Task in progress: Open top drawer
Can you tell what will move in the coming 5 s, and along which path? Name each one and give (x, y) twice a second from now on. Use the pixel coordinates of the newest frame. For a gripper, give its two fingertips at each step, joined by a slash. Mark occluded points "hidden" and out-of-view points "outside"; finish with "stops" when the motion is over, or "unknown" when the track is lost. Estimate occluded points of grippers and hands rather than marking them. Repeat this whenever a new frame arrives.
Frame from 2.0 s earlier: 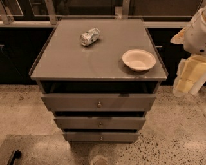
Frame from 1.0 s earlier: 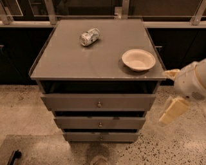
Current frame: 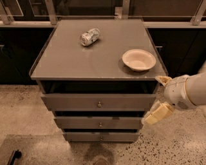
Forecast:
yellow-fingered robot gripper: (156, 78)/(143, 122) (153, 85)/(141, 119) (150, 92)/(139, 116) (147, 100)/(140, 111) (142, 103)/(141, 106) (137, 99)/(136, 101) (135, 93)/(134, 95) (136, 89)/(135, 91) (133, 88)/(132, 89) (130, 85)/(129, 87) (131, 82)/(130, 83)

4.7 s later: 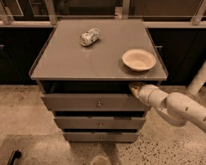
gray wooden top drawer: (99, 98) (99, 98) (99, 98) (99, 98) (99, 98) (99, 98) (99, 99) (99, 101) (99, 102) (99, 103) (98, 105)
yellow-fingered robot gripper: (130, 84)/(129, 85) (130, 82)/(129, 83) (129, 82)/(128, 83) (130, 82)/(129, 84) (130, 83)/(129, 85) (130, 85)/(129, 86) (132, 86)/(131, 88) (129, 91)/(128, 93) (132, 93)/(131, 95) (135, 97)/(134, 99) (150, 104)/(149, 106)

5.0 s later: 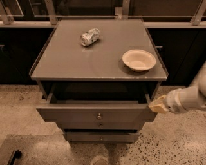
yellow-fingered robot gripper: (150, 104)/(149, 106) (156, 111)/(155, 113) (157, 100)/(156, 102) (159, 86)/(158, 89) (153, 87)/(152, 89) (144, 88)/(143, 90) (138, 88)/(137, 91) (130, 92)/(129, 95) (127, 97)/(126, 99) (125, 98)/(124, 100) (126, 102)/(126, 104)

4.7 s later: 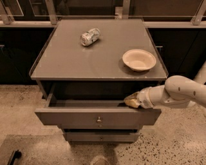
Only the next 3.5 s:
gray wooden top drawer: (98, 107) (98, 109) (98, 113) (98, 117) (98, 121) stops
yellow-fingered robot gripper: (125, 99)/(124, 101) (127, 104)/(127, 106) (131, 109)/(131, 111) (136, 113)/(135, 115) (141, 117)/(140, 120) (154, 115)/(154, 118) (168, 112)/(167, 116) (167, 113)/(166, 116)

